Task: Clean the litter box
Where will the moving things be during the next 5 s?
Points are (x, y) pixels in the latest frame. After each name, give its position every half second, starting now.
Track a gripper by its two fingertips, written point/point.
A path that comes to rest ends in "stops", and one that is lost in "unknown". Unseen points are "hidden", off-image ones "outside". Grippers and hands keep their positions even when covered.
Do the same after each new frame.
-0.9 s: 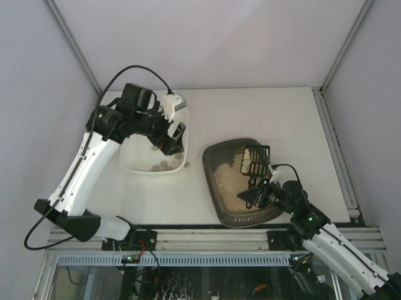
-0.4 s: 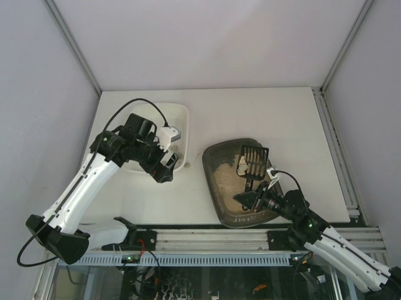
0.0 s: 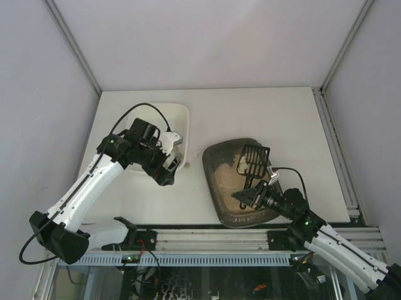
black slotted litter scoop: (252, 169) (245, 177) (248, 174) (248, 178) (250, 181) (247, 180) (237, 161) (187, 133) (172, 130) (169, 131) (193, 135)
gray-green litter clump: (242, 167) (236, 174) (244, 174) (251, 179) (251, 180) (239, 178) (228, 159) (180, 134) hidden hidden (162, 153)
robot's left gripper: (159, 167)/(173, 182) (159, 168)/(173, 182) (159, 168)/(173, 182) (159, 168)/(173, 182) (160, 169)/(174, 182) (160, 168)/(174, 182) (140, 154)/(156, 156) (127, 152)/(142, 150) (115, 153)/(130, 148) (113, 154)/(130, 150) (116, 153)/(134, 150)
robot's right gripper: (232, 195)/(232, 195) (228, 203)/(228, 203) (234, 203)/(233, 203) (232, 194)/(231, 195) (235, 202)/(235, 202) (231, 206)/(231, 206) (223, 192)/(224, 193) (174, 154)/(175, 154) (166, 153)/(168, 153) (181, 153)/(183, 152) (191, 146)/(193, 145)

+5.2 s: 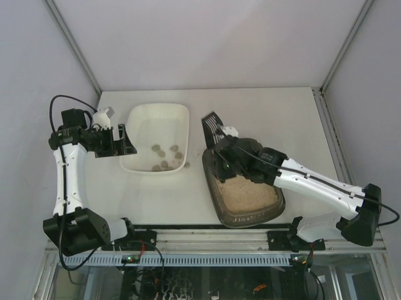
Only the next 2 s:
black slotted litter scoop: (215, 139) (245, 172) (239, 178) (236, 180) (234, 182)
robot's right gripper: (214, 171)/(216, 170) (238, 201)/(239, 201) (234, 206)/(236, 207) (229, 202)/(242, 207) (237, 186)/(257, 190)

